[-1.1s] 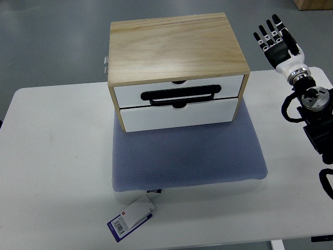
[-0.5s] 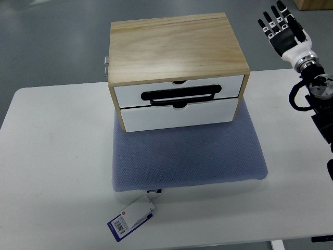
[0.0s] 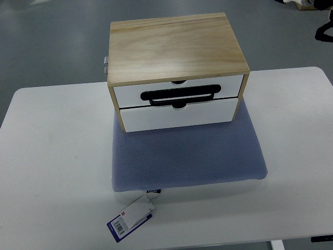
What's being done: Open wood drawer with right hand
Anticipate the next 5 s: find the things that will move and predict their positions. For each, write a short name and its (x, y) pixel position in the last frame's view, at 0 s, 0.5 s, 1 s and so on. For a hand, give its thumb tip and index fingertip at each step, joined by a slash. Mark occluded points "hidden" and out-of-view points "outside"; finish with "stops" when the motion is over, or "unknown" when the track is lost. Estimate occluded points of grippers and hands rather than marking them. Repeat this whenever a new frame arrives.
white-fronted wooden drawer with black handle: (180, 92) (180, 92) (180, 92) (180, 92) (180, 92) (180, 92) (180, 94) (180, 97) (181, 105) (183, 109) (184, 109)
right robot hand: outside outside (183, 103)/(147, 72) (179, 115)/(151, 84) (184, 121)/(161, 92) (190, 128)/(168, 100) (190, 133)/(167, 106) (191, 138)/(167, 111) (195, 152)/(165, 126) (201, 160)/(165, 137) (203, 159)/(168, 135)

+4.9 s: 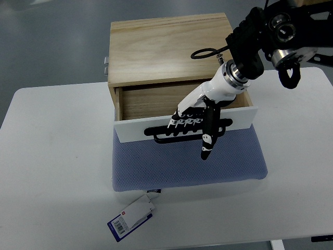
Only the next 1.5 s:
robot's right hand: (187, 147) (175, 95) outside outside

